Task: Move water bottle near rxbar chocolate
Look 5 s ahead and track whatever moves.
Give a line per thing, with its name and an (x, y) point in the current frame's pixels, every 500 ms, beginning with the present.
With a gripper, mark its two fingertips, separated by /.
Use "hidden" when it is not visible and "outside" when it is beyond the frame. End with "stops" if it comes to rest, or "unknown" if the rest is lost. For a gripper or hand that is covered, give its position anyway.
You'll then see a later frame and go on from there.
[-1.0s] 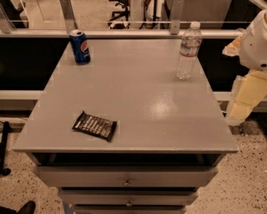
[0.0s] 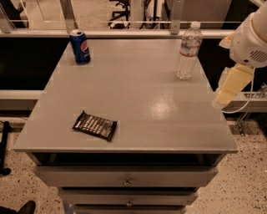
clear plastic water bottle: (189, 52) (189, 52) (189, 52) (189, 52) (189, 52) (189, 52) (187, 51) (184, 49) (181, 47) (178, 47) (163, 49)
robot gripper with yellow fingers: (216, 105)/(220, 44) (202, 90)/(217, 40) (191, 80)/(214, 37) (183, 72)/(209, 36) (180, 66)/(203, 36) (177, 60)/(197, 37) (175, 56)/(191, 38) (174, 53)/(185, 39) (173, 50)/(179, 41) (169, 50)/(175, 41) (154, 52)/(160, 43)

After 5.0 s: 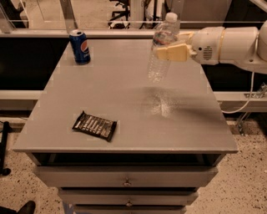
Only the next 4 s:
clear plastic water bottle: (163, 49) (132, 63) (120, 77) (115, 85) (114, 85) (114, 84) (111, 87) (106, 90) (107, 90)
robot gripper with yellow fingers: (154, 52)/(160, 43) (122, 68)/(130, 56) (110, 82)/(117, 69) (105, 90)/(112, 76) (105, 90)/(112, 76) (104, 90)/(111, 76) (101, 93)/(108, 79) (97, 97)/(104, 82) (95, 105)/(105, 79)

